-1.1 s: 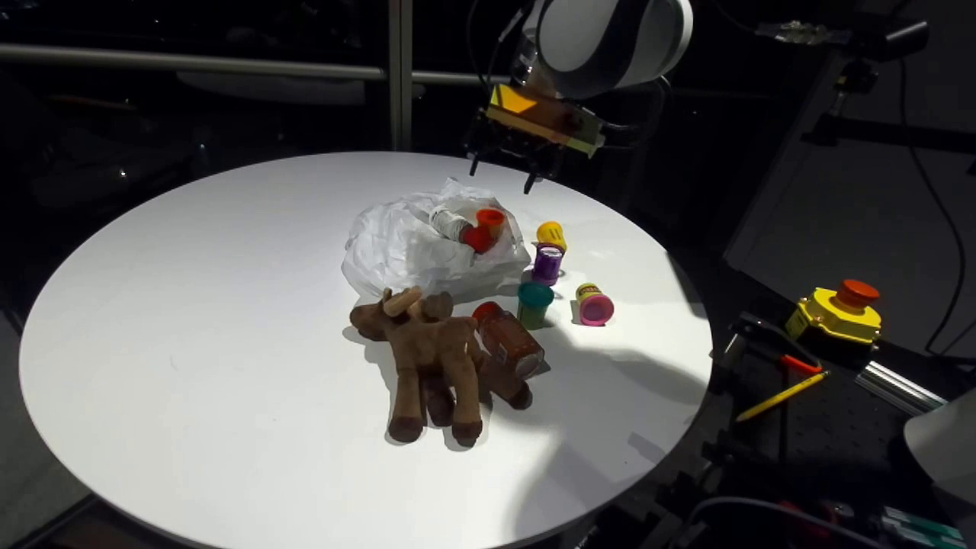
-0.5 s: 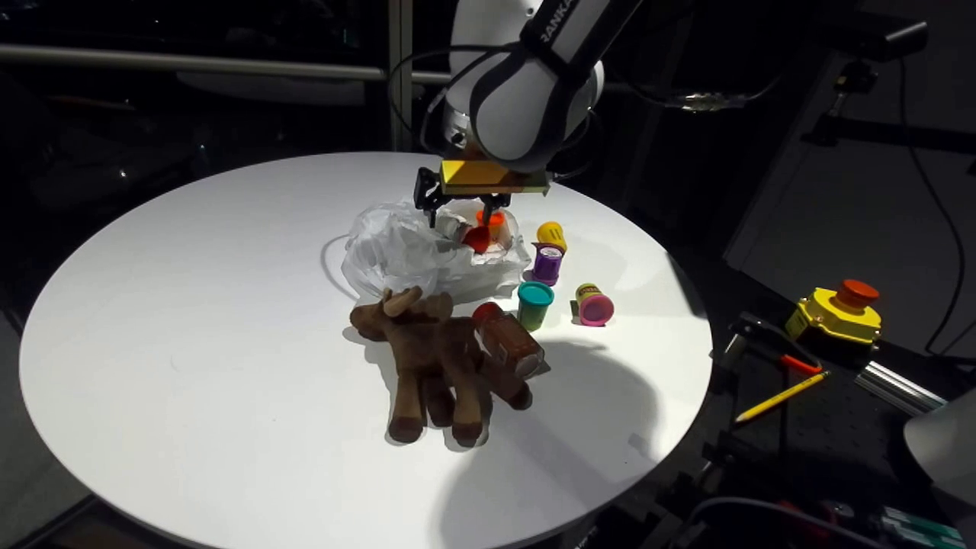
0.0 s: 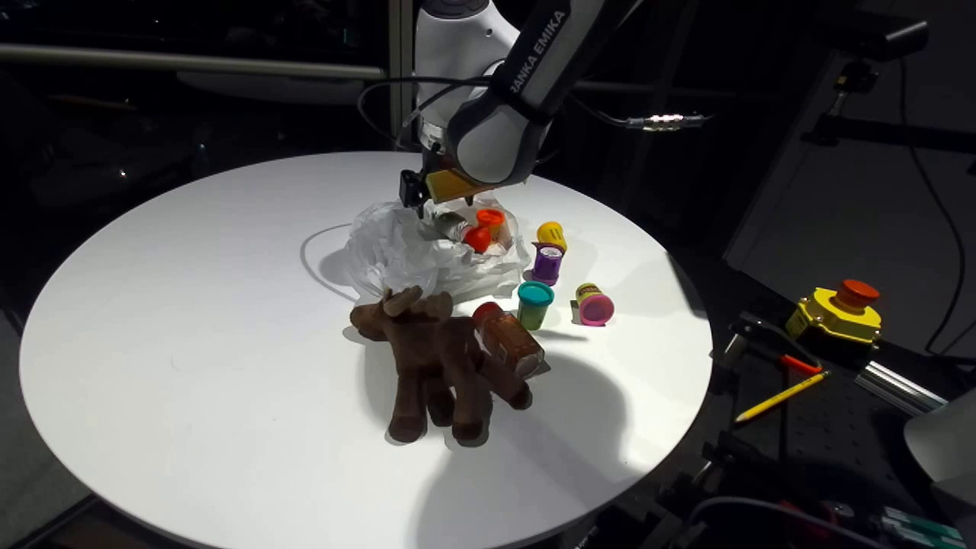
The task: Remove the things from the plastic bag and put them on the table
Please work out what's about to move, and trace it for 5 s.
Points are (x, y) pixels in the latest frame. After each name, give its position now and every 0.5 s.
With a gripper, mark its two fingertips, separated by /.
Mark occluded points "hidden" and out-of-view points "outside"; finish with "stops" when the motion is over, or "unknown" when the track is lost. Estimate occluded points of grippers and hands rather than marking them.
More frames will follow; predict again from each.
small white bottle: (451, 224) (453, 224) (451, 223) (447, 209) (473, 197) (553, 239) (586, 254) (593, 262) (593, 270) (581, 267) (585, 265)
gripper: (465, 202)/(421, 214) (471, 209)/(437, 224) (467, 219)/(445, 228) (450, 206)/(426, 213) (486, 196)/(458, 200) (581, 243)/(550, 245) (602, 259)/(572, 257) (612, 263)/(583, 260) (608, 268)/(577, 265) (562, 216)/(510, 205) (504, 220)/(454, 200)

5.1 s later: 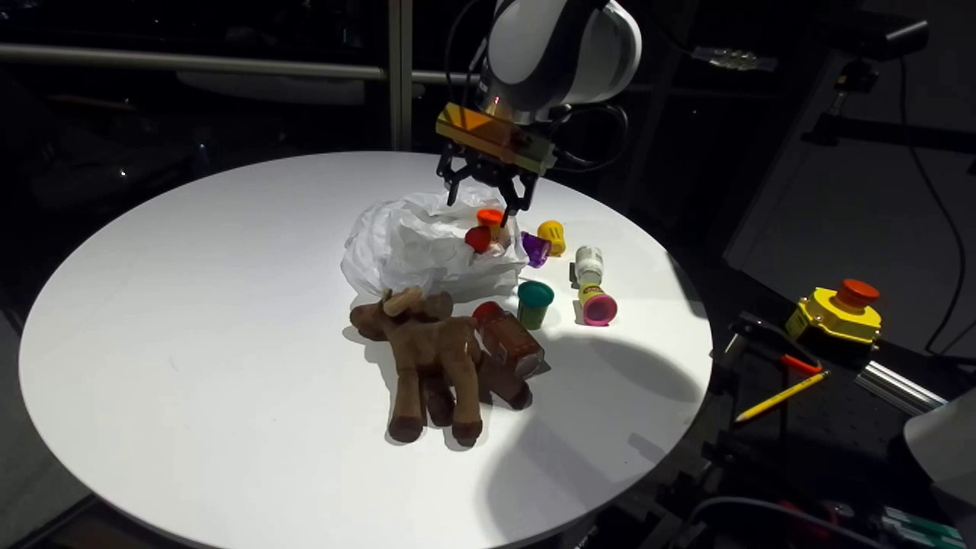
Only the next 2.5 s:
red toy strawberry: (477, 239) (477, 239) (479, 239) (501, 220) (531, 203) (612, 208)
gripper: (501, 224)/(453, 204) (502, 239)/(456, 222) (491, 246)/(462, 235) (487, 232)/(463, 223) (543, 213)/(516, 203) (630, 221)/(600, 210)

